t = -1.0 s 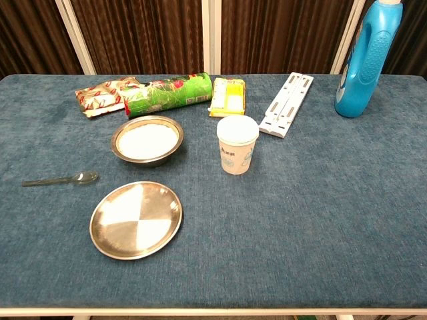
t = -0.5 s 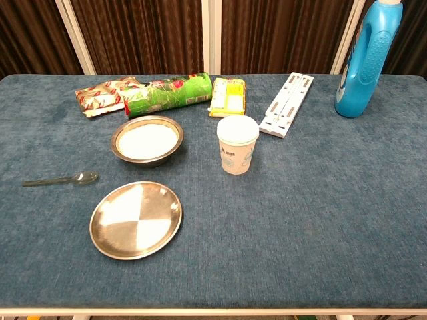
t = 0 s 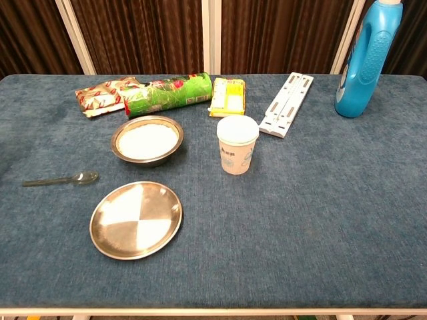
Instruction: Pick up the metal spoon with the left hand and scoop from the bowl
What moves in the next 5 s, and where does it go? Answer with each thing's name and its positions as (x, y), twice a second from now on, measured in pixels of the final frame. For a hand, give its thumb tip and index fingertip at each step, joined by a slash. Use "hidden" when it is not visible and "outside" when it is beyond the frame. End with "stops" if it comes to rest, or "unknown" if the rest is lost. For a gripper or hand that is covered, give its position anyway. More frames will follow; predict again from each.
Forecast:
clear plastic spoon: (61, 179) (61, 179) (61, 179) (61, 179) (61, 180) (56, 172) (77, 127) (107, 120) (121, 123) (130, 129) (129, 135)
left robot hand: outside (25, 172)/(35, 147) (37, 184)/(44, 167) (42, 189)/(46, 177) (42, 187)/(44, 178) (36, 174)/(39, 166) (56, 125)/(59, 117) (87, 112)/(91, 106) (102, 112)/(106, 106) (113, 120)/(117, 114) (112, 130)/(116, 124)

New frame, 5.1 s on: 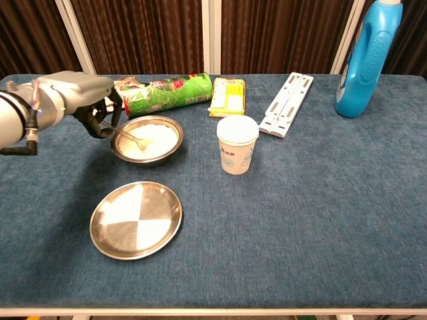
clear plastic spoon: (128, 135) (129, 113) (173, 92) (216, 103) (217, 109) (214, 105) (214, 100) (208, 89) (163, 135) (139, 194) (136, 216)
left robot hand: (111, 131)/(114, 125) (107, 109)/(111, 104) (149, 86)/(153, 81) (193, 93)/(197, 87) (195, 96)/(199, 89) (194, 88)/(200, 81) (194, 82)/(200, 75) (184, 76)/(190, 69) (140, 123)/(145, 116) (119, 178)/(125, 172) (97, 187)/(113, 166)

